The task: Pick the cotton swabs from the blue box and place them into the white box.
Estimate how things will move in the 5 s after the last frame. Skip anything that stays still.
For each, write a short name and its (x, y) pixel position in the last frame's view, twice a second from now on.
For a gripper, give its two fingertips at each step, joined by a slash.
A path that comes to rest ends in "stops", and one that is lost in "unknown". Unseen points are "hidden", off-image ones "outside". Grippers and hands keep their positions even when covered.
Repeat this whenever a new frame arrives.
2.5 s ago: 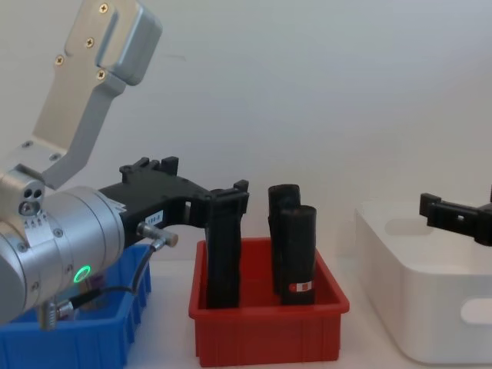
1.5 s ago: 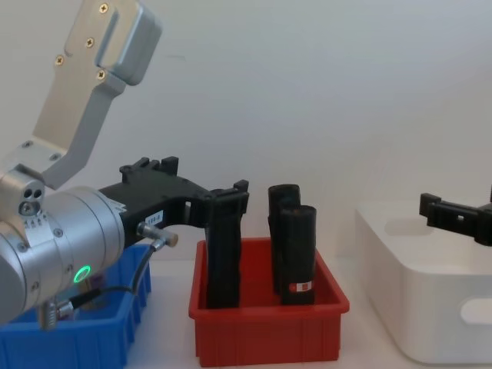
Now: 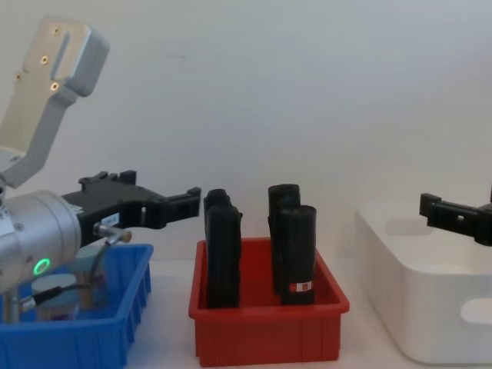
cotton swab jar with light blue lid: (58, 311) (58, 311) (58, 311) (58, 311) (61, 302) (66, 288) (83, 262) (116, 216) (163, 183) (213, 168) (261, 160)
left gripper: (195, 201)/(130, 180) (144, 223)/(82, 208) (106, 247)/(46, 236) (88, 270)/(29, 261) (85, 271)/(32, 263) (88, 259)/(42, 252) (103, 233)/(63, 226) (138, 188)/(101, 178) (185, 153)/(151, 141) (235, 134)/(204, 122) (284, 120)/(255, 109)

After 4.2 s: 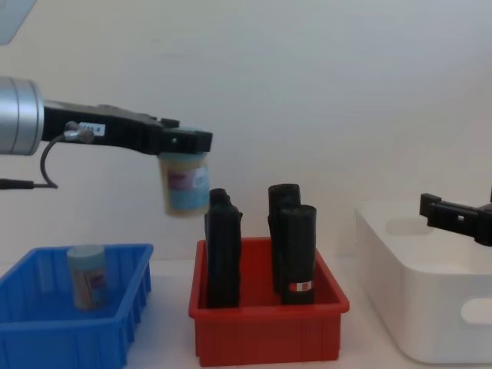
cotton swab jar with light blue lid: (184, 172) (232, 165) (265, 158) (273, 155) (276, 155) (276, 155) (276, 155) (276, 155) (278, 151) (316, 149) (384, 153)
left gripper: (206, 142)/(174, 129) (255, 128)/(225, 117) (289, 118)/(260, 108) (298, 115)/(268, 106) (300, 114)/(271, 105) (301, 114)/(272, 105) (301, 114)/(272, 105) (301, 114)/(272, 105) (304, 115)/(267, 103) stops
right gripper: (426, 205)/(490, 194) (425, 205)/(490, 193) (411, 206)/(478, 190) (367, 207)/(431, 183) (319, 207)/(378, 175) (290, 200)/(346, 167) (268, 186)/(323, 158) (255, 169)/(304, 151) (257, 166)/(304, 149) (294, 163)/(339, 150) (361, 165)/(405, 155)

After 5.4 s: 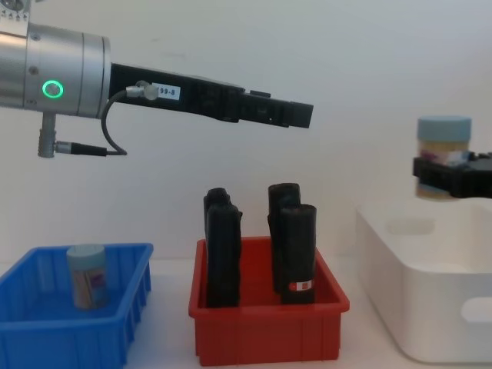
cotton swab jar with light blue lid: (443, 158) (468, 199) (470, 242) (483, 310) stops
left gripper: (306, 116)/(264, 102) (306, 116)/(264, 102) (306, 116)/(264, 102) (306, 118)/(264, 103) (304, 125)/(260, 109) (302, 133)/(257, 115) (298, 143)/(251, 122) (287, 162)/(234, 136) (276, 180)/(216, 150) (259, 190)/(193, 160) (249, 194)/(180, 165)
right gripper: (418, 168)/(463, 160) (445, 208)/(488, 202) (444, 236)/(490, 229) (438, 237)/(490, 229) (442, 220)/(490, 214) (446, 204)/(490, 198) (448, 193)/(490, 187) (438, 199)/(490, 190) (427, 205)/(490, 193) (426, 206)/(490, 194) (421, 205)/(488, 193)

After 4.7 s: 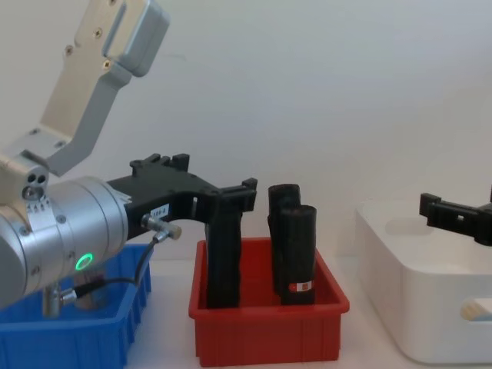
black bag roll with red and white label: (298, 270) (298, 270) (298, 270) (298, 270) (298, 270) (298, 270) (298, 270) (297, 266) (304, 239) (343, 196) (404, 164)
left gripper: (251, 194)/(183, 164) (247, 194)/(178, 165) (243, 195)/(172, 167) stops
right gripper: (426, 205)/(490, 194) (419, 205)/(486, 193) (411, 205)/(480, 191) (373, 216)/(434, 200) (333, 229)/(386, 209) (298, 241)/(344, 220) (276, 238)/(318, 224) (268, 221)/(305, 220) (277, 191)/(315, 193) (317, 145)/(356, 149) (377, 111)/(419, 117)

